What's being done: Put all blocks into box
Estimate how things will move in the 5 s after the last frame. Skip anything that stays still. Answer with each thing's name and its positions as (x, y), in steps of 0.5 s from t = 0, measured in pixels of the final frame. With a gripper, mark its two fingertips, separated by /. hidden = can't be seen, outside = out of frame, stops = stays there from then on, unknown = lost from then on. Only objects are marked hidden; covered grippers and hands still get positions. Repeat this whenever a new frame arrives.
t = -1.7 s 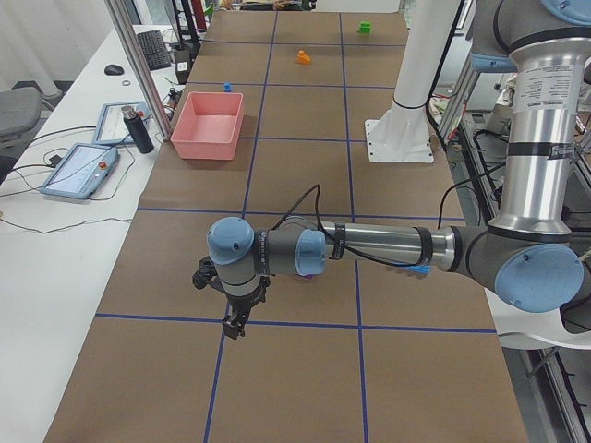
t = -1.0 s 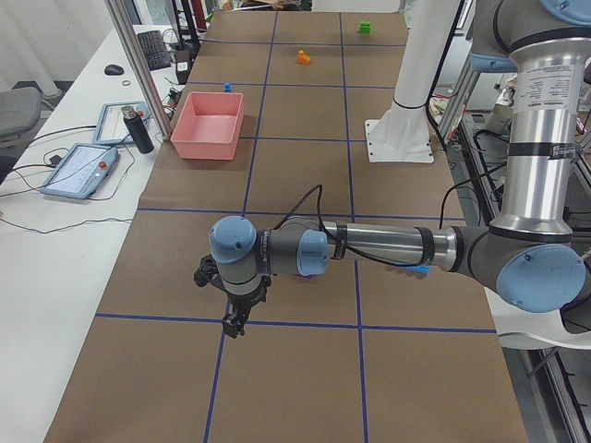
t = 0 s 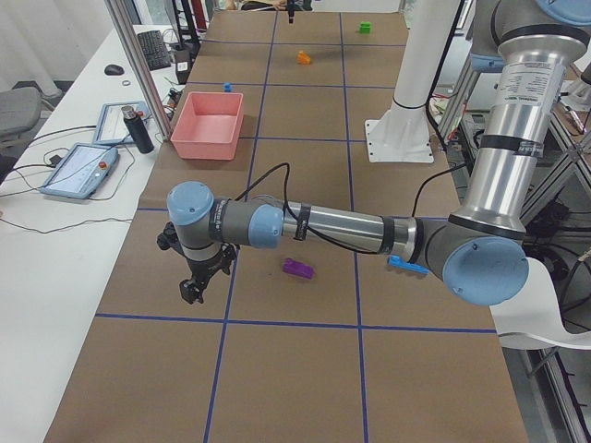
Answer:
orange block: (303, 57) (303, 57) (303, 57) (303, 58) (303, 60) (273, 58) (245, 67) (223, 91) (214, 107) (216, 118) (218, 129)
robot's left gripper: (201, 300)/(225, 275) (201, 299)/(226, 274) (202, 299)/(227, 274) (202, 299)/(227, 274) (202, 299)/(227, 274) (202, 299)/(227, 274) (203, 296)/(228, 272) (204, 294)/(229, 271) (203, 281)/(225, 257) (224, 262)/(242, 239) (266, 270)/(279, 248)
robot's right gripper: (291, 26)/(289, 18) (292, 56)/(294, 48) (301, 61)/(302, 53) (301, 64)/(302, 59) (300, 64)/(300, 62) (275, 57)/(275, 54) (233, 63)/(234, 61) (205, 88)/(209, 86) (212, 111)/(217, 104) (211, 103)/(219, 93) (208, 79)/(215, 69)

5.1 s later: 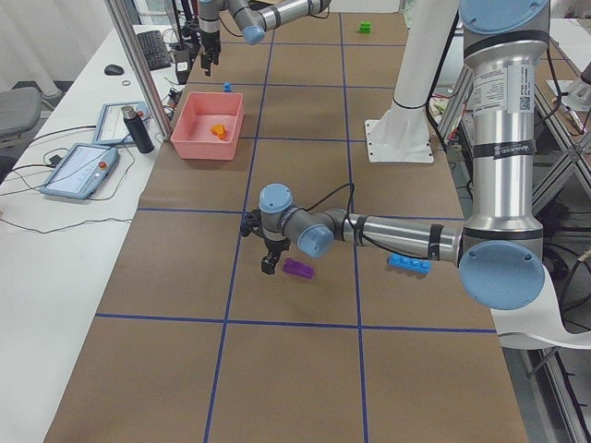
purple block: (298, 269) (298, 270) (296, 269) (269, 218) (242, 167) (220, 130) (212, 122) (214, 133) (215, 137) (217, 141) (217, 141)
robot's left gripper: (272, 272)/(285, 251) (284, 275)/(297, 256) (286, 270)/(291, 263) (267, 240)/(273, 233) (234, 172)/(237, 165) (208, 118)/(209, 112) (206, 124)/(207, 119) (208, 132)/(210, 125) (207, 132)/(212, 119) stops
robot's right gripper: (209, 76)/(216, 66) (212, 73)/(219, 64) (213, 75)/(220, 65) (213, 74)/(219, 64) (215, 74)/(221, 64) (216, 75)/(222, 65) (217, 76)/(223, 66) (218, 77)/(224, 67) (223, 83)/(228, 73) (229, 97)/(232, 86) (227, 97)/(229, 90)

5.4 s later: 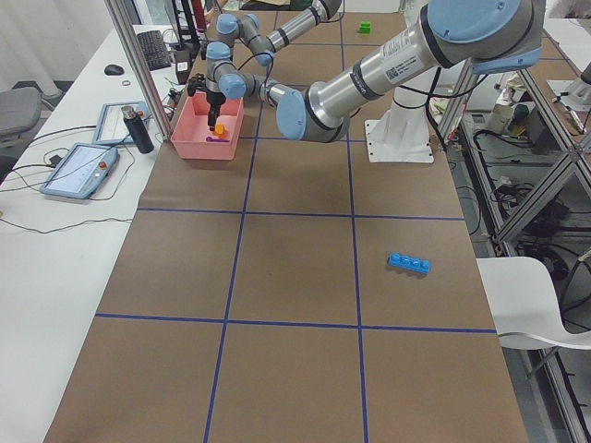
robot's left gripper: (212, 131)/(217, 117) (213, 130)/(218, 117) (211, 130)/(218, 115) (202, 139)/(212, 124) (196, 155)/(206, 137) (216, 184)/(225, 163) (265, 221)/(274, 198) (325, 254)/(333, 229) (360, 270)/(368, 245) (385, 270)/(391, 248) (395, 271)/(400, 254)
robot's right gripper: (221, 91)/(222, 87) (208, 87)/(211, 84) (191, 84)/(195, 81) (192, 90)/(197, 87) (191, 88)/(202, 79) (196, 69)/(204, 59) (231, 43)/(235, 33) (276, 29)/(277, 19) (301, 26)/(301, 17) stops

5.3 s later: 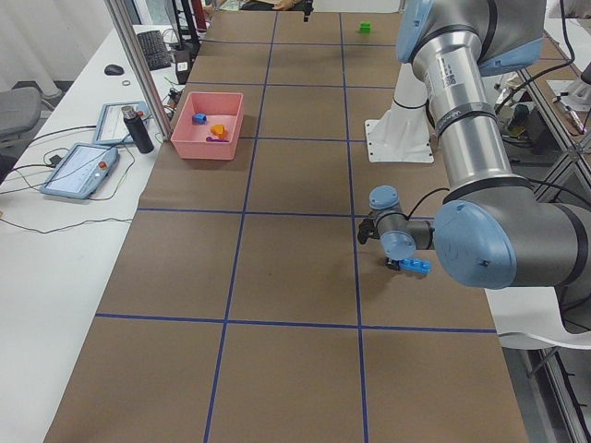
long blue block: (408, 264) (391, 244) (375, 224) (329, 184) (276, 146) (232, 117) (212, 111) (209, 129) (208, 138) stops
robot's left gripper: (395, 270)/(399, 257) (395, 263)/(397, 255) (371, 234)/(373, 226) (316, 188)/(318, 179) (265, 146)/(266, 138) (218, 117)/(219, 109) (202, 113)/(202, 106) (197, 117)/(196, 107) (201, 117)/(201, 100) (205, 133)/(210, 116) (201, 158)/(211, 140)
robot's right gripper: (305, 26)/(304, 17) (304, 26)/(303, 17) (299, 28)/(298, 20) (287, 33)/(286, 25) (278, 38)/(277, 30) (273, 39)/(273, 32) (273, 39)/(273, 32) (274, 39)/(274, 31) (290, 35)/(289, 27) (320, 29)/(319, 21) (348, 32)/(346, 25)

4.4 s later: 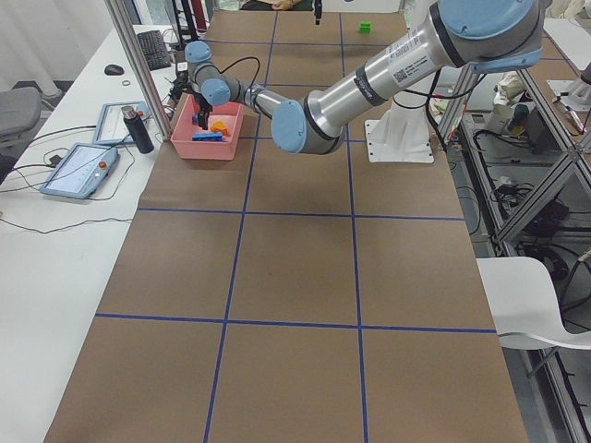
green block: (365, 28) (365, 28) (365, 28) (363, 29) (360, 29) (332, 27) (297, 26) (260, 27) (231, 43) (213, 67) hidden
robot's left gripper: (205, 130)/(210, 113) (201, 155)/(211, 138) (202, 163)/(213, 146) (204, 164)/(216, 147) (205, 164)/(216, 147) (205, 163)/(217, 146) (206, 161)/(217, 144) (206, 160)/(217, 143) (206, 159)/(217, 142) (206, 156)/(216, 139) (205, 153)/(215, 136)
robot's right gripper: (315, 29)/(314, 21) (344, 31)/(343, 24) (359, 33)/(358, 27) (359, 34)/(358, 29) (355, 34)/(355, 32) (328, 32)/(328, 31) (285, 21)/(286, 19) (249, 19)/(250, 17) (227, 46)/(229, 43) (205, 73)/(208, 69) (201, 93)/(206, 88)

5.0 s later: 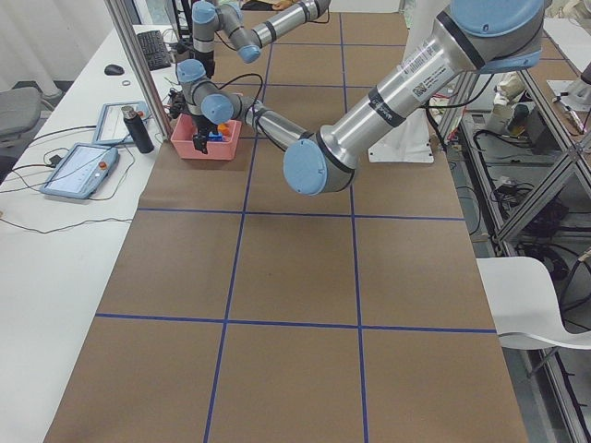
robot's left gripper: (205, 153)/(215, 136) (205, 154)/(215, 137) (189, 161)/(202, 144) (157, 197)/(177, 179) (193, 266)/(213, 243) (222, 300)/(238, 273) (242, 307)/(255, 277) (253, 320)/(264, 288) (256, 319)/(267, 288) stops
robot's right gripper: (201, 92)/(206, 88) (198, 94)/(208, 84) (199, 77)/(206, 67) (225, 47)/(228, 37) (270, 22)/(270, 13) (302, 16)/(302, 7) (311, 17)/(310, 9) (309, 17)/(308, 10) (306, 16)/(305, 9) (302, 15)/(301, 7) (301, 15)/(301, 7)

